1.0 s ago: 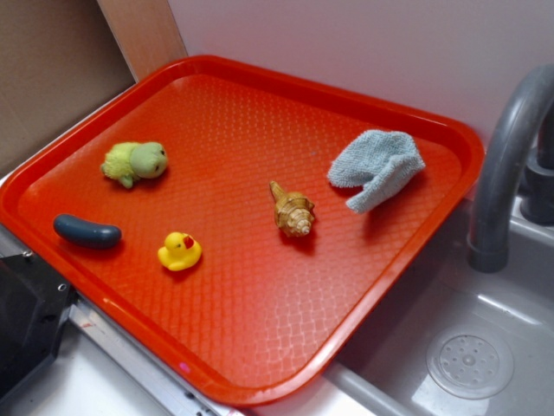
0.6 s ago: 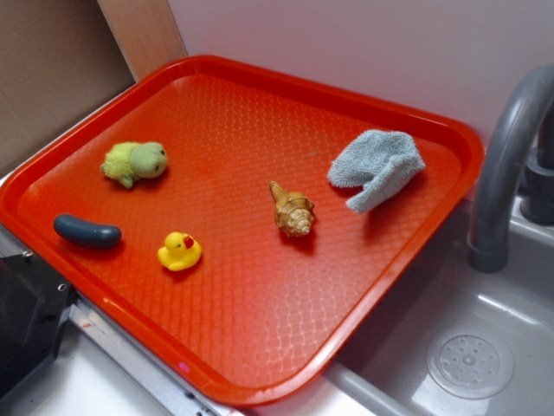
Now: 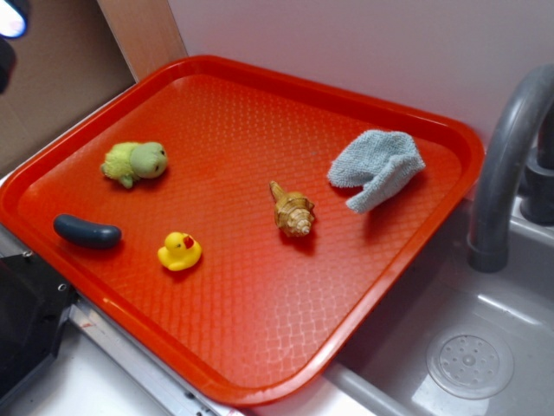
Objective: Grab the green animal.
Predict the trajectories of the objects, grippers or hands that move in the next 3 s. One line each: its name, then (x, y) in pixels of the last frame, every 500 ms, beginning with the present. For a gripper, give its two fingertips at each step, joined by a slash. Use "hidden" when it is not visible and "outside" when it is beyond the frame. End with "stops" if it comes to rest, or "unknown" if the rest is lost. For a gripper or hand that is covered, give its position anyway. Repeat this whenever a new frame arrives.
robot's right gripper: (26, 20)/(19, 61) (81, 51)/(75, 93) (114, 98)/(104, 142) (131, 134)/(119, 177) (141, 141)/(129, 183) (147, 149)/(133, 183) (136, 128)/(124, 163)

